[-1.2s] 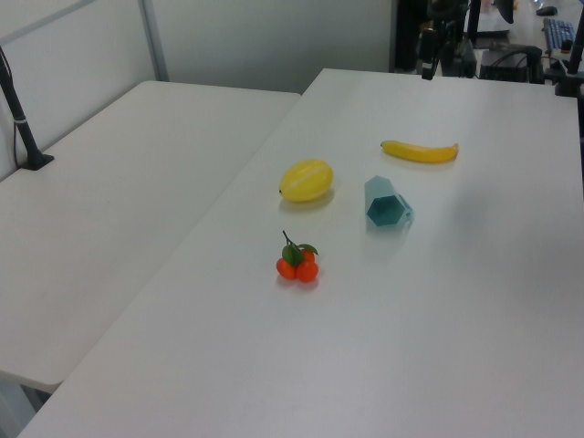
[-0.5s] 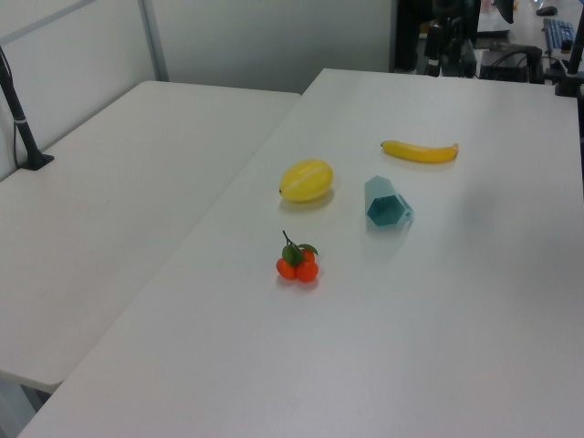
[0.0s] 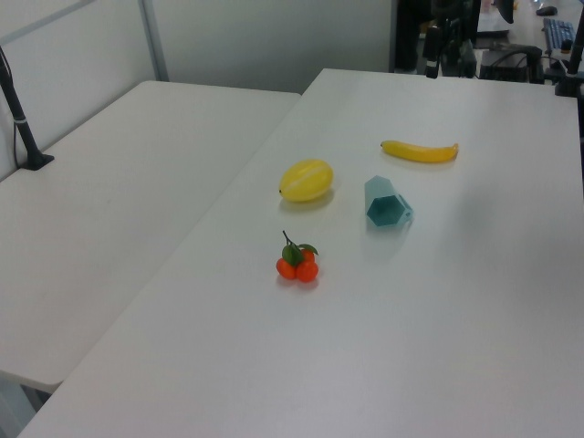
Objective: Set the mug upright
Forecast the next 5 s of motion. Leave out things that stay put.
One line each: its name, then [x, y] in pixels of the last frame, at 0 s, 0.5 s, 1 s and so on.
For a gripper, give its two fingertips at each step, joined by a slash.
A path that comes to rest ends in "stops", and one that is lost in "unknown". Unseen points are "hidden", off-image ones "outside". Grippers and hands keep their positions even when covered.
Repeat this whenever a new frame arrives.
teal hexagonal mug: [386, 202] [386, 202] [386, 202] [386, 202] [386, 202] [386, 202] [383, 200] [380, 196] [389, 181] [399, 180] [396, 185]
gripper: [456, 69]/[438, 80] [442, 78]/[428, 97] [419, 136]/[413, 166] [407, 179]/[406, 213] [395, 183]/[394, 211] [388, 188]/[388, 199] [387, 185]/[387, 194] [386, 176]/[386, 178] [398, 159]/[397, 160] [407, 159]/[406, 160] [402, 164]/[402, 165]

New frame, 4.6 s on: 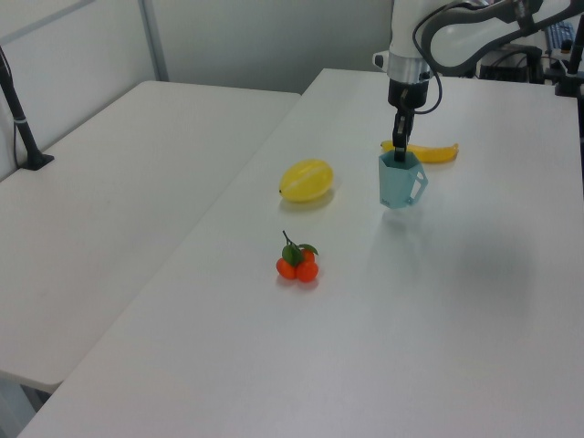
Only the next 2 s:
teal hexagonal mug: [401, 180] [395, 185] [391, 190] stops
gripper: [407, 160]/[406, 161] [402, 163]/[401, 166] [403, 159]/[400, 169] [417, 129]/[407, 145] [449, 86]/[434, 101]

